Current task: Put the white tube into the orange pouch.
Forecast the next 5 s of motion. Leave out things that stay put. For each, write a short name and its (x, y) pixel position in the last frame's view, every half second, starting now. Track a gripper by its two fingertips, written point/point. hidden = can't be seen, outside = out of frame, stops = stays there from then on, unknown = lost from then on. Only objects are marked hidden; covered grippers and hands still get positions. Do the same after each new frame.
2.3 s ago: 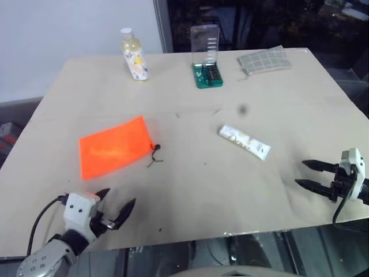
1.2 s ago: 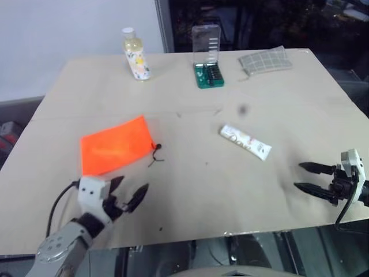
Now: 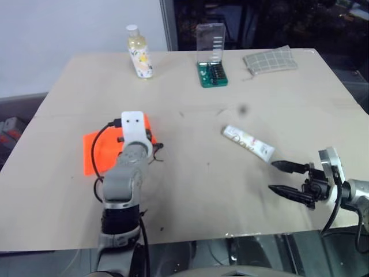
orange drawstring pouch: (119, 145) (117, 148) (119, 150) (122, 151) (131, 151) (147, 152) (152, 154) (152, 156) (155, 152) (158, 147) (156, 145)
white Dove tube: (246, 142) (246, 142) (247, 143) (243, 142) (215, 151) (194, 153) (183, 150) (169, 151) (169, 151) (169, 147) (168, 145)
left gripper: (133, 132)/(149, 130) (140, 138)/(145, 138) (147, 143)/(151, 143) (152, 148)/(156, 148) (162, 145)/(166, 146) (177, 153)/(181, 154) (180, 154)/(184, 156) (177, 144)/(180, 146) (177, 133)/(180, 135) (178, 123)/(181, 125) (176, 122)/(179, 123)
right gripper: (271, 163)/(268, 186) (268, 147)/(257, 169) (262, 143)/(251, 161) (257, 147)/(251, 156) (232, 154)/(229, 160) (212, 153)/(210, 159) (203, 145)/(199, 157) (193, 139)/(187, 158) (195, 155)/(187, 174) (177, 167)/(167, 183) (163, 168)/(160, 173)

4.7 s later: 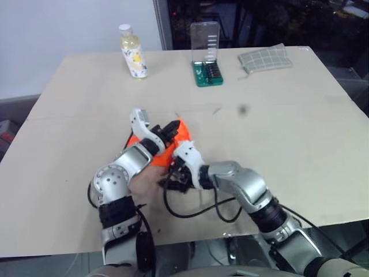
orange drawstring pouch: (158, 145) (157, 145) (157, 146) (157, 147) (156, 148) (152, 148) (152, 142) (170, 129) (197, 121) (199, 125) (201, 129)
white Dove tube: (170, 145) (169, 145) (169, 146) (169, 147) (169, 147) (168, 147) (167, 146) hidden (201, 120) (205, 124) (209, 128)
left gripper: (177, 120)/(180, 122) (175, 122)/(177, 124) (171, 121)/(176, 125) (168, 117)/(178, 127) (166, 113)/(181, 128) (173, 111)/(189, 130) (170, 111)/(187, 129) (164, 111)/(181, 128) (171, 93)/(190, 109) (182, 69)/(204, 85) (193, 47)/(215, 64)
right gripper: (168, 168)/(158, 183) (171, 166)/(169, 170) (184, 156)/(182, 159) (185, 136)/(182, 139) (186, 116)/(183, 120) (185, 109)/(182, 112) (189, 86)/(185, 90) (196, 32)/(193, 35) (198, 6)/(195, 6) (196, 20)/(192, 22) (194, 32)/(190, 35)

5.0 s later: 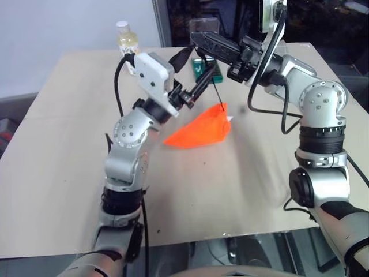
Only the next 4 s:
orange drawstring pouch: (201, 129) (201, 128) (201, 129) (196, 125) (196, 128) (220, 138) stops
white Dove tube: (209, 128) (208, 126) (209, 128) (201, 120) hidden hidden hidden hidden hidden
left gripper: (193, 47)/(215, 64) (197, 46)/(208, 54) (202, 56)/(209, 62) (207, 89)/(213, 93) (206, 94)/(212, 99) (172, 117)/(191, 131) (127, 171)/(148, 182) (122, 174)/(143, 183) (122, 171)/(144, 181)
right gripper: (194, 32)/(190, 35) (194, 32)/(190, 35) (195, 35)/(191, 38) (213, 0)/(209, 0) (234, 0)/(230, 0) (268, 74)/(261, 82) (307, 172)/(299, 184) (324, 174)/(317, 187) (340, 176)/(332, 188)

